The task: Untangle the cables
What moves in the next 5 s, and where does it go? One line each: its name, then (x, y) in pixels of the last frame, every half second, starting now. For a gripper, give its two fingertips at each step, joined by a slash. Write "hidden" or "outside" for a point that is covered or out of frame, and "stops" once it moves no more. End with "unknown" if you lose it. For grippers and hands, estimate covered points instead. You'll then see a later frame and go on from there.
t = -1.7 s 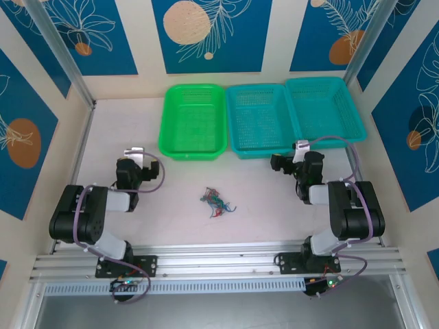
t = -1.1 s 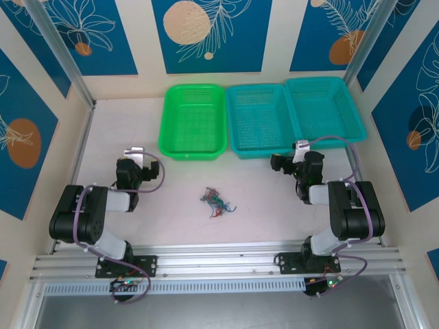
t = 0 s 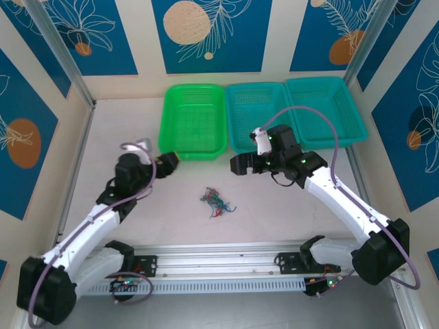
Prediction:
red cable: (214, 200) (214, 200) (214, 199) (214, 194) (215, 189) (217, 186) (221, 187) (224, 187) (225, 184) (213, 184) (188, 190)
red cable: (216, 205) (216, 205) (216, 204) (225, 201) (237, 196) (243, 193) (239, 191) (238, 190) (244, 189) (236, 191) (199, 201)
blue cable: (220, 204) (220, 204) (220, 204) (228, 199) (237, 193) (241, 189) (237, 187) (236, 186) (242, 186) (236, 191) (201, 201)
green cable: (213, 201) (213, 201) (213, 200) (221, 196) (231, 190) (236, 186) (231, 184) (230, 182) (236, 182) (231, 186) (199, 196)
teal cable: (217, 202) (217, 202) (217, 202) (225, 197) (236, 191) (241, 187) (237, 185) (235, 183) (242, 183) (237, 188) (202, 197)
robot's left gripper: (160, 158)/(175, 154) (202, 191)/(209, 189) (210, 188)/(210, 188) (204, 180)/(204, 180) (170, 174)/(170, 174) (184, 192)/(187, 192) (196, 185)/(204, 192) (212, 186)/(220, 195) (211, 178)/(211, 178) (178, 178)/(178, 178) (161, 175)/(161, 175)
robot's right gripper: (232, 163)/(252, 159) (224, 190)/(243, 184) (213, 202)/(232, 193) (221, 196)/(224, 195) (243, 191)/(246, 191) (242, 194)/(243, 194) (238, 190)/(240, 190) (236, 189)/(238, 189) (248, 187)/(250, 188) (261, 190)/(264, 192) (273, 196)/(276, 198)

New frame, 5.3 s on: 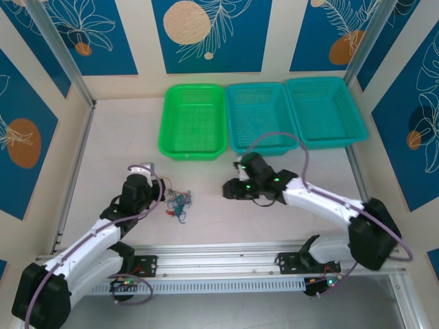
red cable: (173, 193) (173, 193) (176, 186) (163, 184) (162, 177) (180, 161) (182, 101) (191, 113) (200, 128) stops
red cable: (176, 206) (176, 207) (194, 201) (252, 196) (270, 192) (258, 190) (255, 189) (256, 189) (249, 190) (237, 193) (224, 196)
blue cable: (180, 208) (180, 209) (198, 203) (255, 198) (273, 195) (261, 193) (259, 192) (259, 192) (252, 192) (239, 195) (226, 199)
green cable: (180, 202) (180, 202) (196, 194) (254, 191) (272, 187) (259, 185) (257, 184) (257, 184) (249, 185) (236, 188) (223, 193)
teal cable: (181, 203) (181, 204) (198, 197) (256, 193) (274, 190) (262, 188) (260, 186) (260, 186) (252, 187) (239, 191) (227, 195)
robot's left gripper: (162, 180)/(162, 180) (160, 181)/(160, 181) (153, 181)/(153, 181) (135, 178)/(135, 178) (142, 170)/(142, 170) (170, 130)/(170, 130) (169, 69)/(169, 69) (178, 101)/(189, 100) (175, 103)/(194, 103) (207, 163)/(216, 168) (213, 181)/(218, 183)
robot's right gripper: (225, 192)/(234, 192) (175, 207)/(190, 206) (202, 202)/(203, 202) (269, 196)/(270, 197) (278, 195)/(278, 195) (260, 193)/(261, 194) (260, 192)/(260, 192) (260, 193)/(261, 193) (258, 193)/(259, 193) (226, 195)/(227, 195) (220, 199)/(220, 199)

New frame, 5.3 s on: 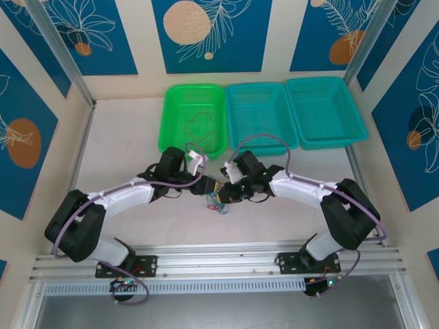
red cable: (216, 198) (217, 196) (221, 192) (230, 191) (240, 192) (231, 192) (223, 193) (215, 193) (213, 191) (215, 193) (218, 197)
blue cable: (219, 202) (220, 202) (229, 199) (242, 197) (250, 198) (241, 197) (232, 195) (225, 194) (227, 194) (229, 197) (231, 201)
green cable: (215, 195) (215, 195) (224, 193) (238, 192) (246, 192) (236, 192) (226, 191) (217, 190) (213, 193) (215, 196) (218, 199)
teal cable: (219, 198) (221, 198) (230, 196) (243, 195) (251, 196) (243, 195) (234, 193) (229, 192) (238, 191) (241, 195) (242, 199)
robot's left gripper: (214, 183)/(218, 185) (217, 183)/(217, 183) (208, 175)/(208, 175) (174, 166)/(174, 166) (183, 173)/(187, 173) (196, 183)/(205, 179) (203, 175)/(203, 175) (185, 177)/(185, 177) (171, 177)/(171, 177) (167, 180)/(167, 180) (177, 183)/(178, 183)
robot's right gripper: (219, 200)/(220, 200) (219, 200)/(220, 200) (238, 201)/(240, 201) (255, 197)/(256, 198) (249, 200)/(250, 200) (236, 196)/(237, 196) (229, 200)/(230, 200) (233, 190)/(235, 191) (253, 190)/(254, 190) (275, 190)/(276, 191) (253, 203)/(265, 206)

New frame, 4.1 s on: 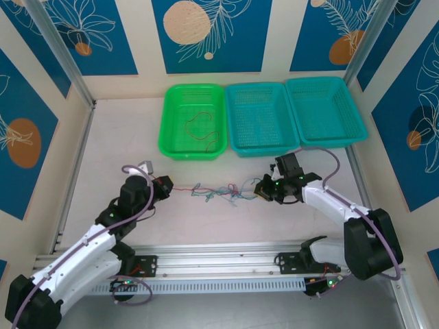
red cable: (212, 191) (215, 194) (219, 197) (221, 200) (222, 201) (219, 202) (212, 202) (205, 201) (197, 199) (198, 198) (203, 200)
blue cable: (227, 194) (229, 198) (232, 202) (234, 205) (235, 206) (232, 209) (224, 212) (212, 209) (200, 206) (197, 204) (202, 207)
green cable: (213, 193) (216, 196) (219, 199) (222, 201) (224, 202) (221, 203) (215, 205) (210, 203) (205, 202) (207, 201) (212, 206)
teal cable: (240, 191) (241, 195) (243, 200) (246, 203) (250, 204) (247, 208) (241, 213) (237, 209) (233, 205) stops
robot's left gripper: (169, 178)/(169, 177) (168, 181)/(169, 181) (180, 183)/(180, 183) (186, 180)/(187, 180) (189, 180)/(189, 181) (189, 179)/(190, 179) (181, 178)/(182, 178) (162, 180)/(162, 180) (155, 182)/(155, 182) (173, 172)/(174, 172) (187, 172)/(188, 172)
robot's right gripper: (257, 192)/(257, 193) (277, 192)/(277, 192) (249, 198)/(263, 200) (215, 193)/(225, 188) (199, 197)/(211, 190) (203, 190)/(207, 188) (214, 180)/(214, 180) (268, 180)/(268, 180) (294, 183)/(294, 183) (225, 179)/(240, 175) (193, 174)/(207, 174)

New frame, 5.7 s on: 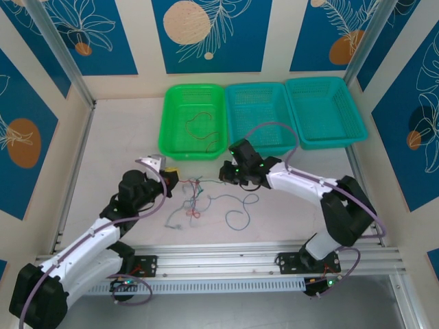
red cable: (192, 198) (173, 193) (181, 189) (188, 183) (189, 184) (184, 182) (178, 179) (171, 176) (175, 157) (180, 143) (188, 138)
blue cable: (193, 206) (181, 198) (185, 196) (190, 192) (191, 192) (200, 192) (212, 191) (224, 191) (239, 190) (243, 189) (230, 190)
green cable: (196, 195) (264, 187) (248, 198) (244, 197) (244, 196) (244, 196) (244, 196) (244, 196) (257, 202) (263, 206) (258, 206)
teal cable: (228, 206) (212, 193) (213, 197) (213, 197) (213, 197) (217, 197) (221, 197) (225, 196) (242, 198) (249, 199) (242, 199)
robot's left gripper: (177, 169)/(177, 169) (156, 172)/(156, 172) (175, 165)/(175, 165) (180, 159)/(181, 159) (183, 161)/(184, 161) (185, 161)/(185, 161) (171, 155)/(171, 155) (136, 163)/(137, 162) (147, 162)/(148, 162) (168, 107)/(168, 107) (168, 106)/(185, 101)
robot's right gripper: (222, 175)/(223, 175) (287, 177)/(288, 177) (249, 177)/(266, 180) (197, 196)/(210, 187) (193, 198)/(204, 176) (184, 195)/(190, 171) (192, 181)/(192, 180) (233, 170)/(234, 170) (265, 174)/(266, 174) (260, 178)/(260, 178) (245, 178)/(246, 177)

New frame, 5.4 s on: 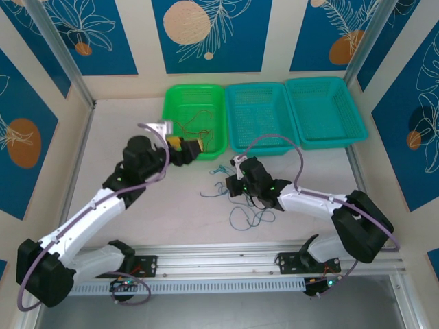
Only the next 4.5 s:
blue cable: (219, 191) (211, 193) (211, 194) (189, 182) (166, 169) (156, 159) (197, 153) (218, 142) (239, 131) (257, 122)
green cable: (254, 206) (250, 206) (250, 205) (255, 202) (259, 200) (264, 198) stops
teal cable: (236, 199) (233, 201) (231, 202) (240, 201) (248, 200) (254, 199) (254, 195) stops
robot's left gripper: (183, 139)/(200, 140) (203, 166)/(213, 168) (198, 165)/(211, 175) (206, 171)/(210, 174) (181, 156)/(181, 156) (144, 156)/(144, 156) (180, 136)/(180, 136) (235, 83)/(235, 83) (254, 82)/(263, 82) (244, 86)/(265, 92)
robot's right gripper: (228, 180)/(228, 180) (218, 184)/(219, 184) (220, 183)/(221, 183) (219, 184)/(219, 184) (240, 182)/(244, 182) (280, 182)/(282, 183) (268, 174)/(276, 177) (276, 166)/(286, 171) (277, 171)/(287, 177) (275, 175)/(286, 179)

